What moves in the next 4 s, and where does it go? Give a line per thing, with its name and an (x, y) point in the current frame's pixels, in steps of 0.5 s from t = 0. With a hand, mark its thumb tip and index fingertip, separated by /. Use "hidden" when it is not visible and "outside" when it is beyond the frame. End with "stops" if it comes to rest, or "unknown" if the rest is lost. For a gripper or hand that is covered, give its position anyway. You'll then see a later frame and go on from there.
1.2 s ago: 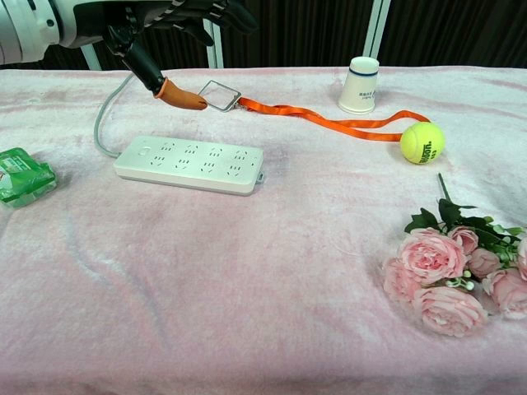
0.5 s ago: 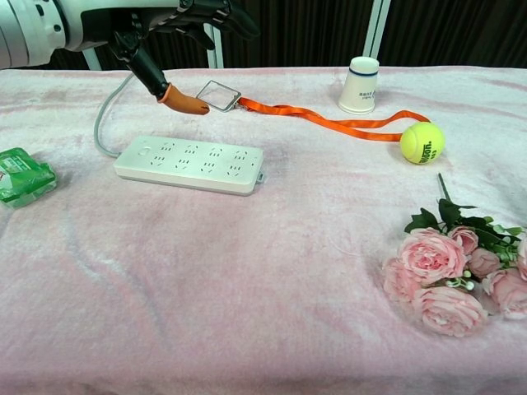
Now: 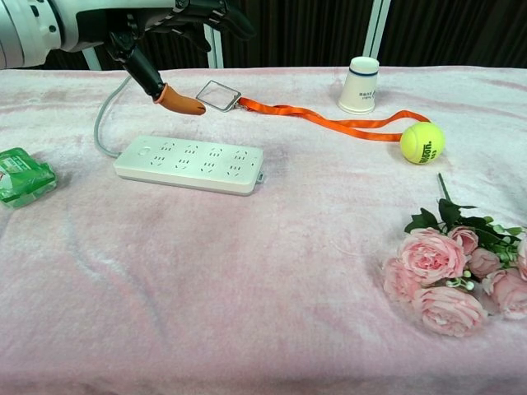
five-fingered robot hand: (204, 110)/(254, 36) (126, 93)/(166, 69) (78, 110)/(115, 98) (86, 131)/(121, 119) (102, 149)/(136, 138) (107, 159)/(140, 147) (111, 163)/(145, 151) (111, 165)/(145, 152) (103, 132)/(141, 89)

